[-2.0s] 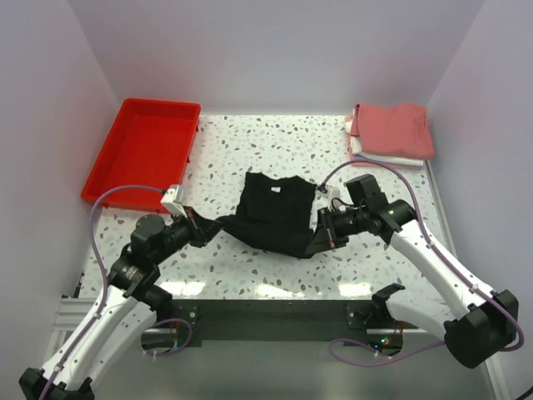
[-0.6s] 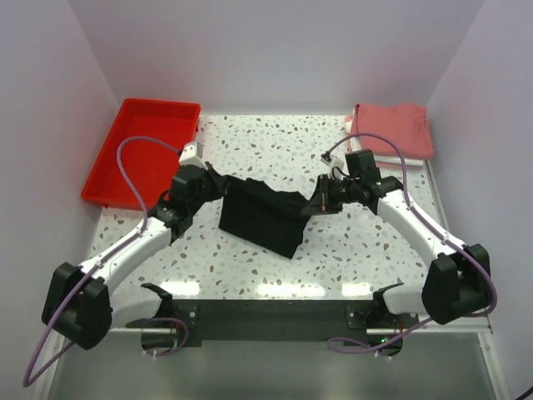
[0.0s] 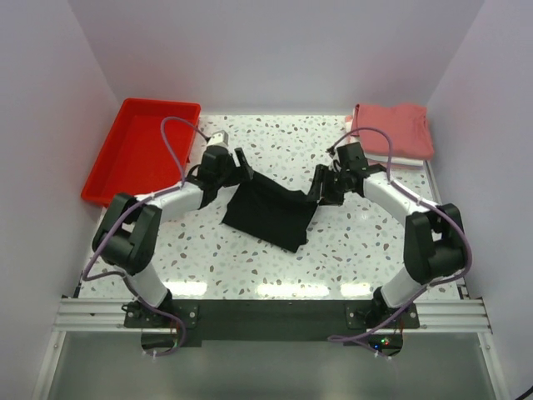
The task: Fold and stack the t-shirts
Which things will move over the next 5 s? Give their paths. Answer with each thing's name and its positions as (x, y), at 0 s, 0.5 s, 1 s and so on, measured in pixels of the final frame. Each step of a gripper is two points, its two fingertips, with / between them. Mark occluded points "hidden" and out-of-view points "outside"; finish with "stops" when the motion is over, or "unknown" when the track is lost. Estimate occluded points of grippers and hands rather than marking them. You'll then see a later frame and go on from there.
black t-shirt: (271, 210) (271, 210) (271, 210) (271, 210) (272, 208) (272, 207) (272, 207) (272, 207) (266, 205) (266, 194) (297, 167)
robot's left gripper: (232, 174)/(252, 170) (239, 168)/(262, 166) (245, 180)/(267, 180) (261, 180)/(281, 179) (258, 180)/(277, 179) (217, 155)/(242, 155) (177, 195)/(202, 185) (174, 203)/(200, 193) (172, 206)/(198, 195) (171, 207)/(198, 196) (166, 210)/(193, 198)
robot's right gripper: (306, 199)/(319, 203) (299, 186)/(321, 192) (274, 214)/(293, 213) (280, 195)/(302, 197) (282, 192)/(303, 196) (313, 170)/(339, 173) (315, 207)/(340, 212) (299, 217)/(322, 224) (289, 211)/(304, 216) (290, 200)/(290, 200) (314, 155)/(314, 155)

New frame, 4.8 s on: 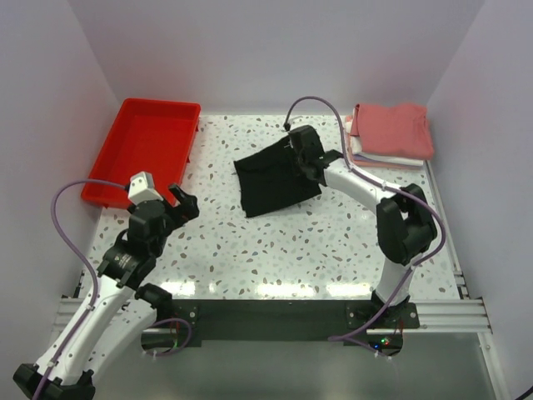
black t-shirt: (278, 176) (330, 147) (352, 122) (363, 108) (379, 94) (381, 107) (384, 118) (395, 123) (399, 130) stops
robot's left gripper: (168, 209)/(195, 197) (159, 210)/(186, 196) (154, 209)/(181, 194) (154, 209)/(181, 194) (156, 210)/(183, 195) (157, 210)/(184, 196) (158, 210)/(186, 196) (162, 209)/(190, 195) (166, 206)/(193, 193) (168, 208)/(195, 195) (173, 206)/(199, 194)
robot's right gripper: (302, 164)/(302, 163) (353, 127)/(353, 126) (370, 103)/(370, 103) (377, 89)/(378, 88) (395, 77)/(396, 77) (397, 95)/(398, 95) (398, 110)/(399, 110) (395, 117)/(420, 111) (394, 113)/(422, 109) (385, 102)/(419, 104) (351, 158)/(379, 167)

